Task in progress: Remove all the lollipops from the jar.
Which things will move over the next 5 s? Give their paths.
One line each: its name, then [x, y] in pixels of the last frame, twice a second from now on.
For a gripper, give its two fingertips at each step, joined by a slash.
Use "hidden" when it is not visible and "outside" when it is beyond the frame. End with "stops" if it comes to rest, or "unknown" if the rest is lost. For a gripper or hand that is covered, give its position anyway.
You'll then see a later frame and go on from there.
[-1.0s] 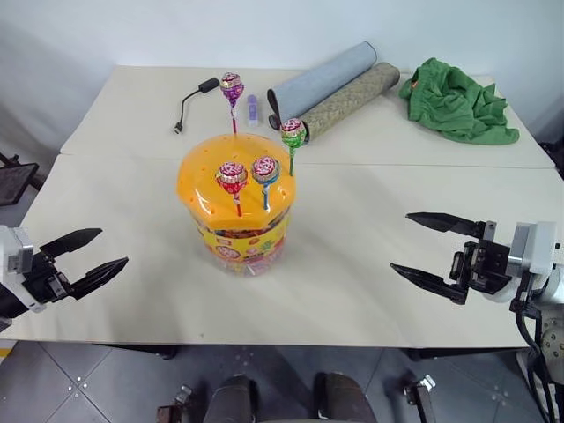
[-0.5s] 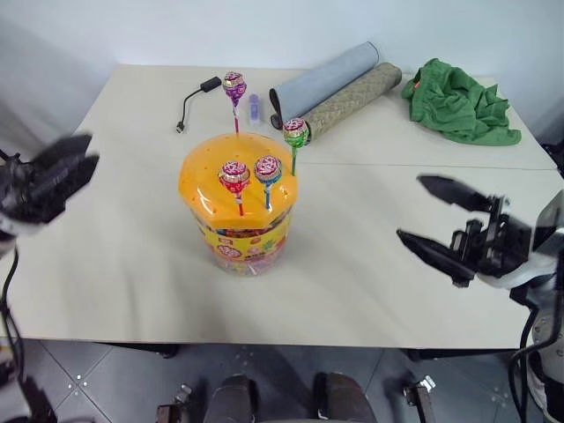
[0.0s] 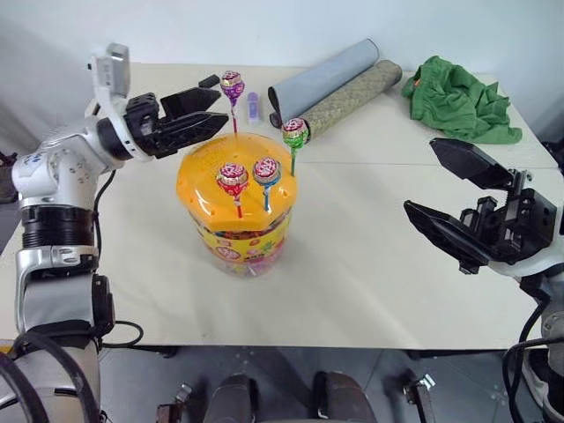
purple lollipop: [233, 99] [237, 95] [118, 101] [111, 247] [113, 258] [112, 261] stops
green lollipop: [293, 143] [303, 142] [286, 142] [286, 142] [302, 128] [321, 111] [378, 94] [398, 195] [382, 240] stops
blue lollipop: [266, 179] [271, 175] [257, 180] [262, 177] [260, 179] [257, 182] [259, 180] [251, 182] [255, 183] [254, 180] [290, 187]
red lollipop: [234, 185] [240, 182] [219, 188] [229, 185] [227, 186] [226, 187] [224, 188] [217, 188] stops
left gripper: [221, 93]/[229, 117] [246, 94]/[252, 100] [126, 97]/[130, 101] [115, 249]/[117, 252] [118, 234]/[121, 251] [120, 212]/[125, 246] [135, 208]/[138, 254] [148, 225]/[148, 271] [137, 225]/[138, 266] [138, 223]/[143, 264] [147, 226]/[152, 269]
right gripper: [430, 141]/[405, 203] [427, 146]/[400, 204] [412, 149]/[387, 200] [372, 192]/[359, 240] [350, 160]/[340, 194] [324, 133]/[319, 150] [356, 107]/[351, 116] [394, 183]/[388, 204] [333, 179]/[332, 220] [256, 173]/[254, 205] [283, 192]/[280, 202]

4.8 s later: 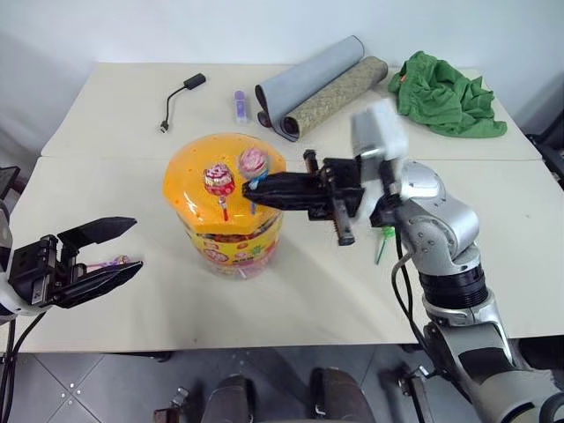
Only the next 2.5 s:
blue lollipop: [253, 175] [346, 205] [440, 235] hidden hidden hidden
left gripper: [137, 220]/[144, 263] [160, 234]/[163, 280] [183, 248]/[183, 297] [158, 237]/[164, 281] [143, 224]/[152, 265] [144, 219]/[153, 260]
right gripper: [243, 184]/[242, 192] [342, 203]/[337, 216] [440, 222]/[432, 241] [311, 185]/[308, 231] [219, 182]/[219, 220] [211, 193]/[211, 201]

